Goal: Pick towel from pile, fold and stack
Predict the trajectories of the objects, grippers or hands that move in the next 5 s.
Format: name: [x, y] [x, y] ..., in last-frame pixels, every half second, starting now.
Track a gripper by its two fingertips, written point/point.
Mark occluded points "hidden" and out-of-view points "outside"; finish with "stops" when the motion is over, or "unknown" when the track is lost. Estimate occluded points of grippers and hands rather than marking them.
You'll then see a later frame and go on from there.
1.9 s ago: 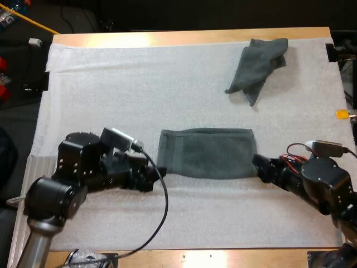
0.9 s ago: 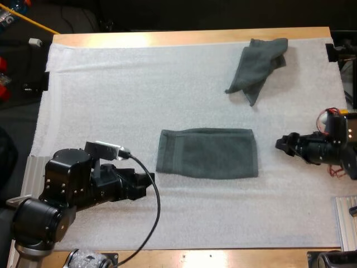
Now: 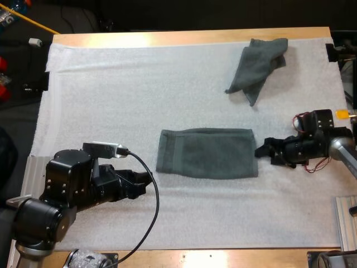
dark gray folded towel: [207, 153] [207, 153] [231, 151] [249, 150] [241, 155] [234, 155] [232, 155] stops
robot's left gripper: [135, 174]/[153, 172] [137, 179]/[155, 177] [138, 180]/[155, 178] [138, 180]/[155, 178] [140, 181]/[157, 179] stops
robot's right gripper: [259, 156]/[274, 157] [234, 152]/[249, 153] [247, 157]/[248, 157] [295, 140]/[296, 139] [244, 154]/[245, 154] [218, 155]/[238, 151] [201, 166]/[221, 161] [190, 168]/[210, 161] [206, 155]/[227, 143] [256, 179]/[281, 163] [287, 198]/[313, 179]

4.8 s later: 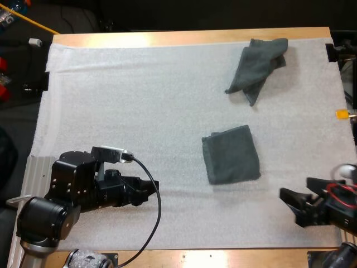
dark gray folded towel: [231, 156] [231, 156] [231, 156] [231, 156] [231, 156] [233, 155] [234, 155] [236, 155] [233, 162] [177, 153] [131, 150]
robot's left gripper: [142, 181]/[159, 181] [144, 173]/[161, 173] [147, 160]/[167, 161] [179, 146]/[197, 143] [208, 160]/[226, 153] [208, 165]/[226, 154] [213, 169]/[231, 157] [234, 167]/[251, 157] [240, 169]/[242, 168] [176, 158]/[178, 158] [115, 150]/[118, 150]
robot's right gripper: [279, 193]/[305, 175] [288, 198]/[314, 180] [288, 198]/[314, 180] [288, 198]/[314, 180] [299, 195]/[328, 181] [301, 198]/[330, 184] stops

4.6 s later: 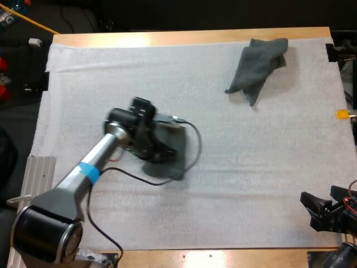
dark gray folded towel: [163, 150] [123, 150] [91, 150] [89, 154] stops
robot's left gripper: [162, 154]/[164, 154] [107, 150]/[109, 150] [88, 151]/[91, 151] [60, 146]/[85, 144] [83, 153]/[106, 148] [88, 161]/[110, 155] [80, 119]/[104, 113] [105, 120]/[130, 121] [108, 124]/[134, 129] [92, 133]/[120, 137] [68, 157]/[100, 162]
robot's right gripper: [301, 198]/[330, 184] [301, 198]/[330, 184] [301, 197]/[330, 184] [301, 197]/[330, 184] [301, 197]/[330, 184] [299, 199]/[328, 186] [291, 202]/[316, 185] [271, 176]/[298, 158] [280, 140]/[310, 127] [336, 137]/outside [341, 165]/outside

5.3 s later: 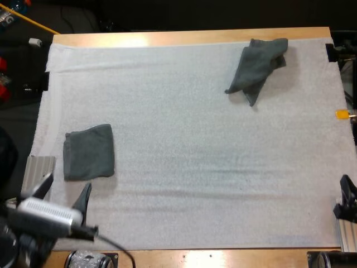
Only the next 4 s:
robot's left gripper: [53, 181]/[87, 187] [39, 236]/[74, 243] [37, 253]/[71, 260] [57, 223]/[89, 229] [81, 195]/[109, 201] [84, 194]/[111, 199] [74, 194]/[102, 195] stops
robot's right gripper: [345, 182]/outside [351, 214]/outside [345, 228]/outside [349, 208]/outside [334, 187]/outside [328, 188]/outside stops

